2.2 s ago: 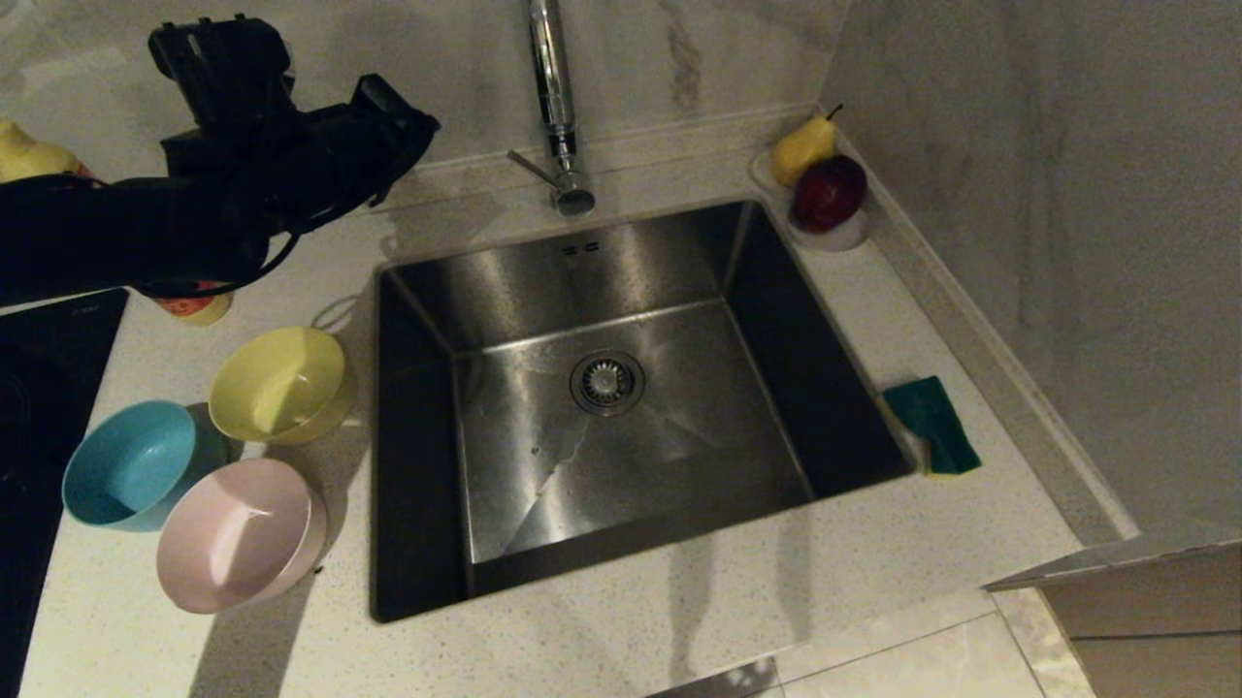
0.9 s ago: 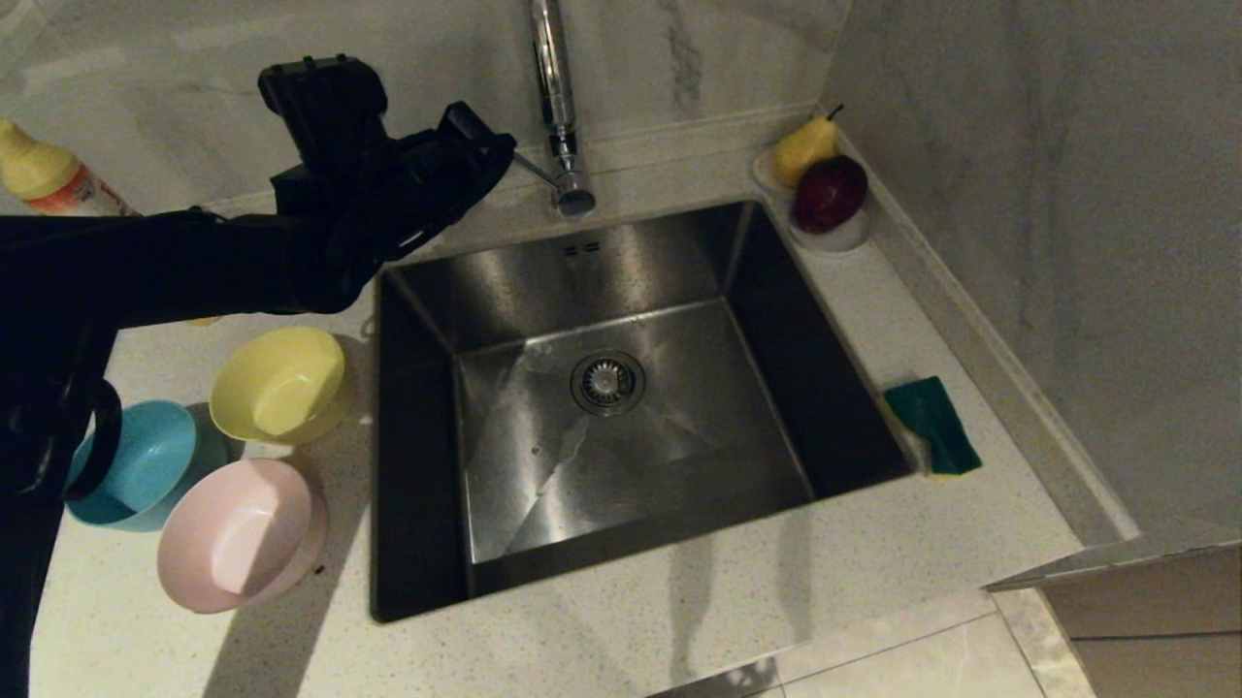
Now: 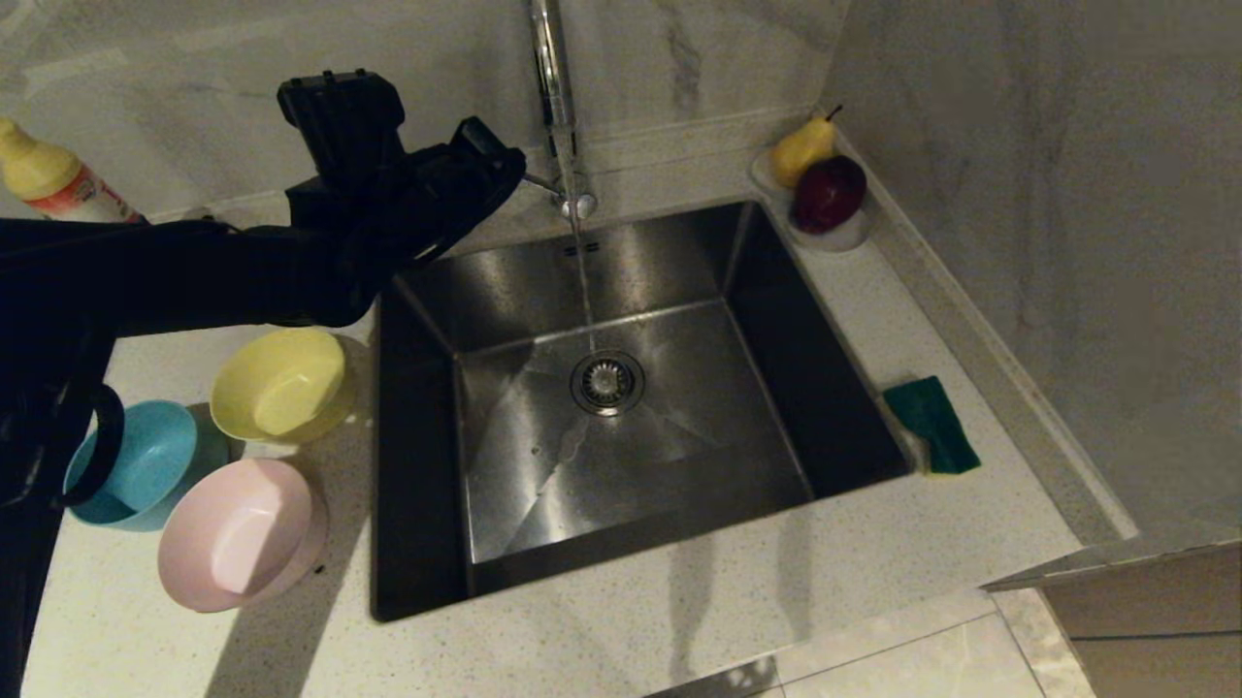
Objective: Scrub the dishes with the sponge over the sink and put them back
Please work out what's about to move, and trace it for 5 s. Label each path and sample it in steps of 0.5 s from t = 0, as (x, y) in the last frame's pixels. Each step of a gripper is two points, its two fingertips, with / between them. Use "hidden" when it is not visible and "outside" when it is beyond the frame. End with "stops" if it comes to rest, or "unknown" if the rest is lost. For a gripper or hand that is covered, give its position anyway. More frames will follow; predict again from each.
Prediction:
robot's left gripper: (514, 163)/(515, 162) (527, 181)/(528, 180) (452, 94)/(453, 93) (308, 56)/(310, 55) outside outside outside outside stops

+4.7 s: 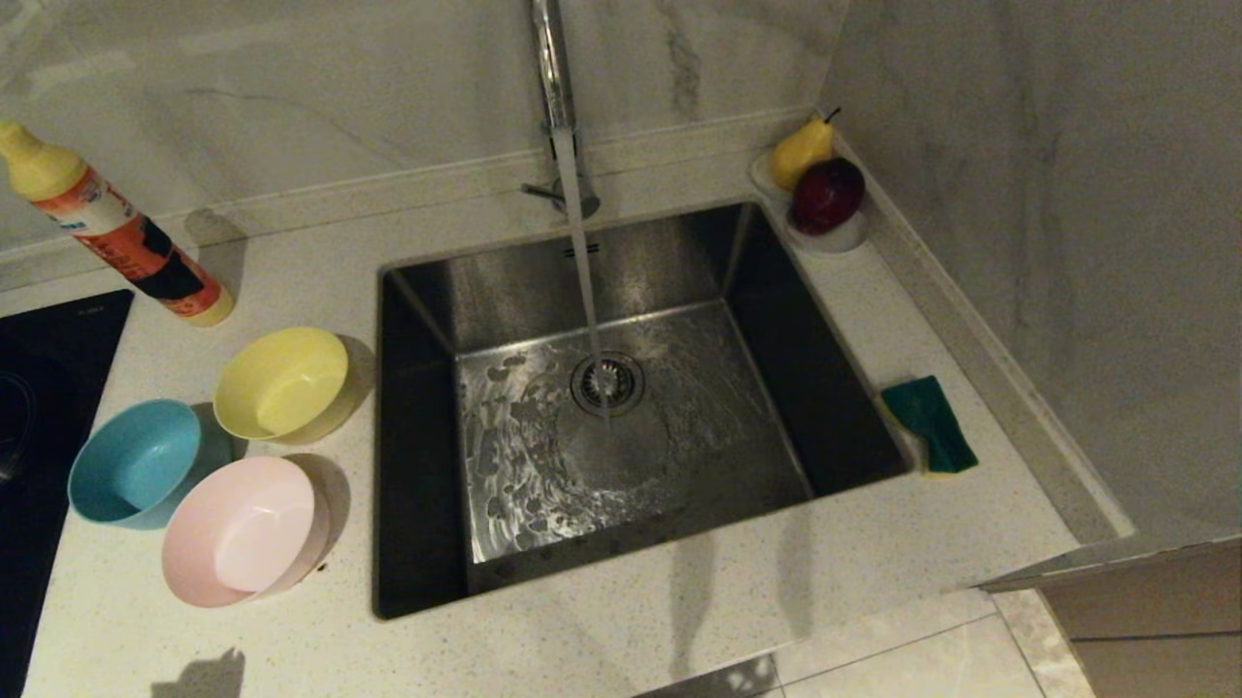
robot's right gripper: outside outside outside (1011, 493)/(1055, 471) (920, 507)/(992, 473) (918, 515)/(1000, 478) (918, 520)/(1002, 480) (910, 514)/(994, 472) (898, 501)/(982, 461) (894, 498)/(977, 457) (920, 467)/(959, 450)

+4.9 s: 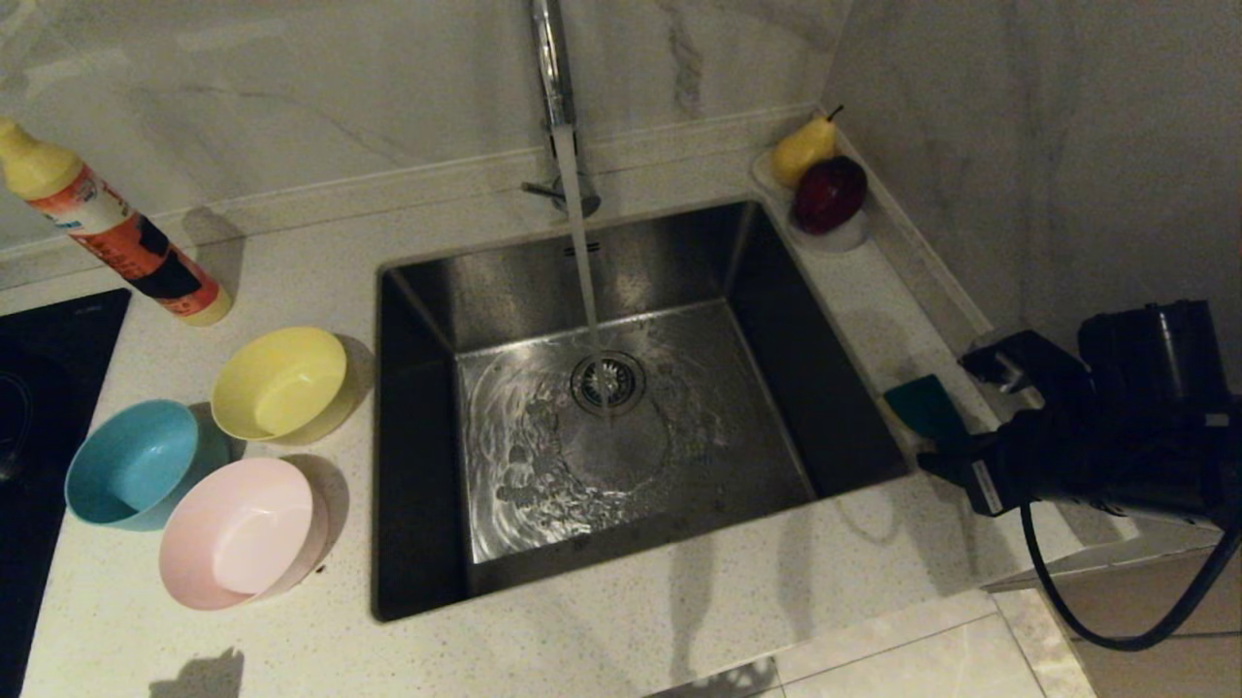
green and yellow sponge: (930, 427) (937, 421) (966, 397) (1024, 403) (1034, 450) (1004, 462) (957, 477) (943, 475) (933, 470) (923, 465) (916, 465)
robot's right gripper: (917, 468)/(960, 449) (942, 459)/(944, 458) (972, 436)/(974, 435) (1032, 448)/(1034, 447) (1044, 505)/(1046, 503) (1012, 516)/(1014, 515) (966, 528)/(968, 527) (949, 538)/(951, 537) (943, 525)/(945, 524) (933, 513)/(935, 512) (921, 509)/(923, 508)

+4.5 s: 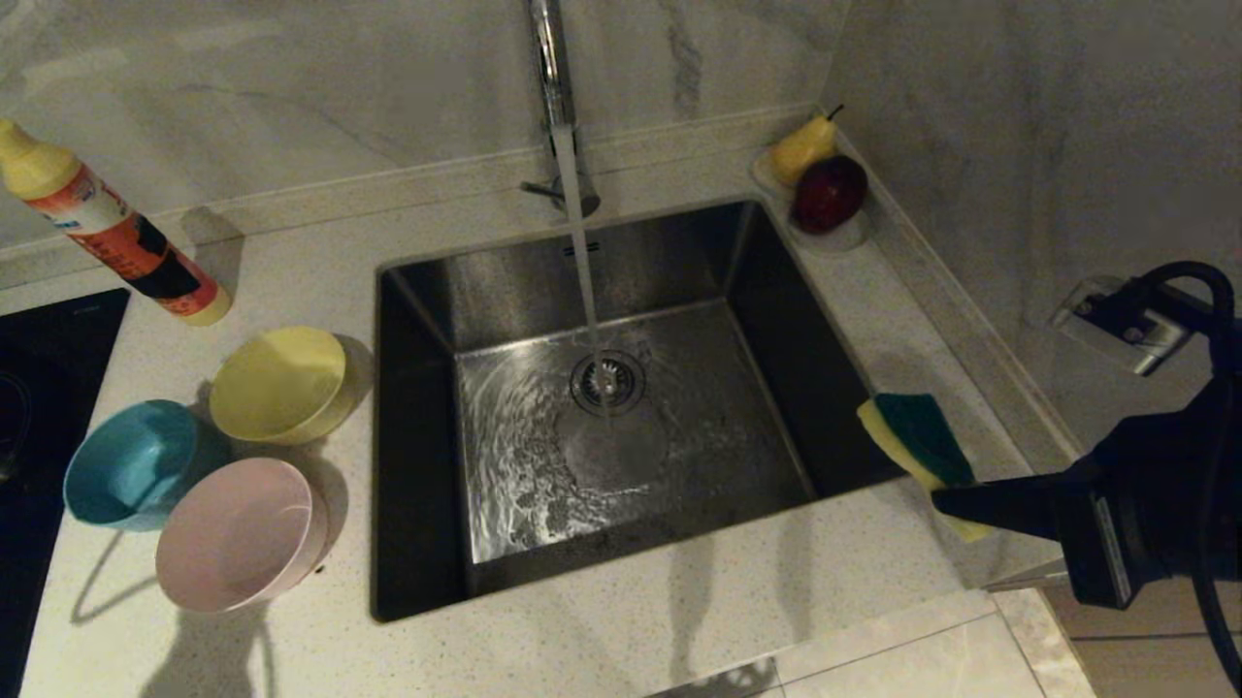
green and yellow sponge: (924, 465) (916, 465) (909, 464) (902, 461) (896, 455) (889, 453) (885, 452) stops
blue bowl: (144, 465) (144, 465) (144, 465) (144, 465) (144, 465) (134, 476) (118, 493) (101, 502) (79, 506) (56, 509) (24, 469)
robot's left gripper: outside outside outside/(42, 428) outside/(57, 470) outside/(101, 505) outside/(85, 527) outside/(75, 541) outside/(74, 547) outside/(27, 568) outside outside
robot's right gripper: (934, 513)/(936, 512) (921, 509)/(924, 508) (918, 510)/(920, 509) (911, 512)/(913, 511) (907, 502)/(909, 501) (900, 501)/(902, 500) stops

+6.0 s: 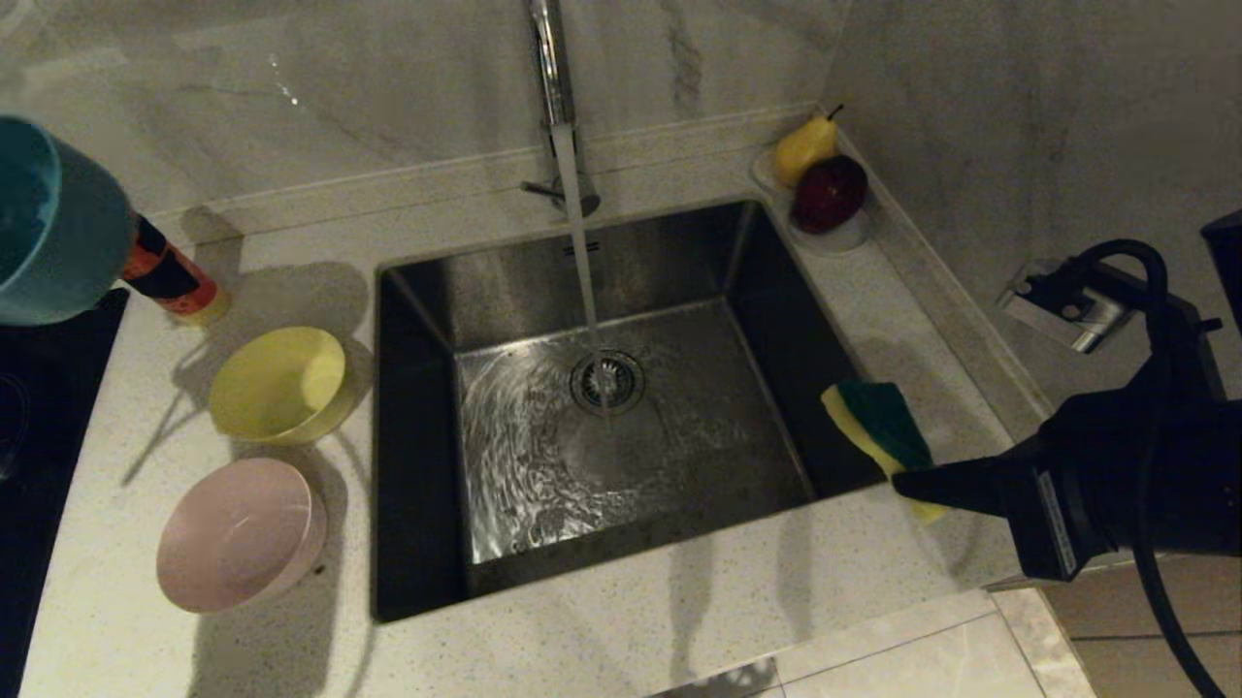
blue bowl: (27, 219) (280, 211) (487, 268) (551, 294) (572, 306) (571, 312) (538, 281) (476, 219) (414, 157) (373, 72) (343, 8)
robot's left gripper: outside (239, 261)/(241, 259) (435, 296)/(437, 295) (514, 318)/(516, 317) (524, 325)/(526, 325) (521, 330)/(523, 329) (506, 341)/(508, 340) (420, 286)/(422, 285) (352, 172)/(355, 172) (312, 81)/(315, 80) outside

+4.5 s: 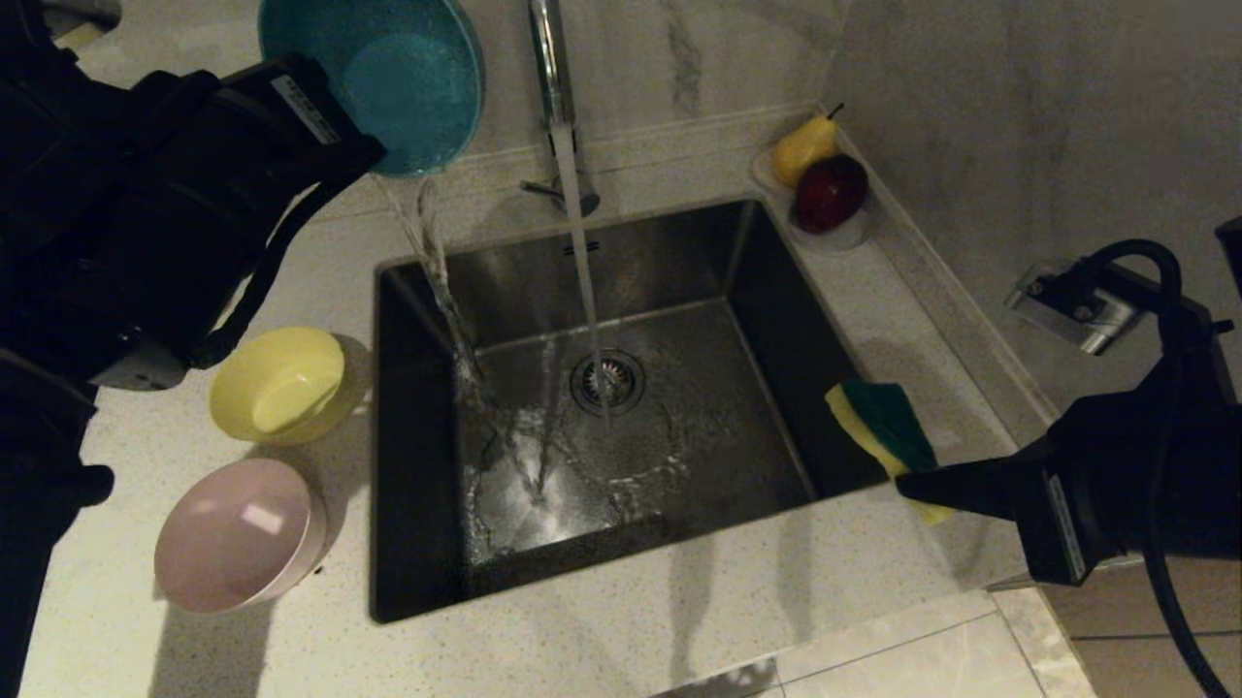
green and yellow sponge: (887, 450) (874, 448) (862, 450) (863, 460) (876, 504) (861, 539) (708, 492) (584, 439) (574, 389) (576, 369) (578, 362)
blue bowl: (371, 66) (341, 4) (290, 0) (313, 38) (432, 223) (473, 325) (503, 309) (524, 309) (522, 324) (537, 339) (551, 348)
robot's left gripper: (310, 77)/(313, 76) outside outside outside (383, 239)/(386, 239) (405, 324)/(408, 324) (448, 292)/(451, 292) (456, 281)/(459, 281) (456, 298)/(459, 298) (478, 311)/(481, 311) (487, 317)/(490, 317)
robot's right gripper: (898, 499)/(900, 497) (886, 497)/(888, 496) (869, 505)/(871, 503) (874, 510)/(876, 508) (882, 575)/(884, 572) (933, 684)/(932, 679) (671, 577)/(674, 576) (550, 512)/(554, 513) (550, 442)/(553, 444) (554, 417)/(557, 419) (550, 412)/(553, 414)

